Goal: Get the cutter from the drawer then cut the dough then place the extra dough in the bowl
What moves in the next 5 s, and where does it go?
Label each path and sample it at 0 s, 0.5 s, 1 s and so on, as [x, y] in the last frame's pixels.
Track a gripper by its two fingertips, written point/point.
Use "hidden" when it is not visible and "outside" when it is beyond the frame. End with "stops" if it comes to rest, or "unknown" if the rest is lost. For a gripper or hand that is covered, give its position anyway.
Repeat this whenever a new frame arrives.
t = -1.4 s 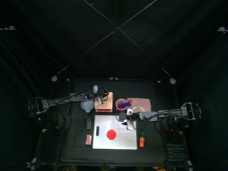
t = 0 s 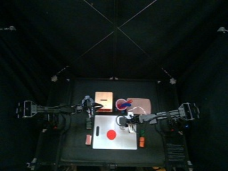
robot's left gripper: [101, 104]/[101, 109] [98, 106]/[98, 110] [98, 106]/[98, 111] [98, 106]/[98, 111] [98, 106]/[98, 111] [98, 106]/[98, 110] [100, 116]/[99, 123] [105, 126]/[104, 133] [107, 129]/[107, 137] [108, 130]/[108, 138] [109, 129]/[110, 136]
robot's right gripper: [122, 129]/[122, 126] [113, 134]/[113, 131] [111, 135]/[111, 132] [111, 135]/[110, 132] [110, 137]/[110, 132] [109, 138]/[108, 131] [116, 134]/[114, 127] [117, 136]/[115, 129] [115, 135]/[113, 129] stops

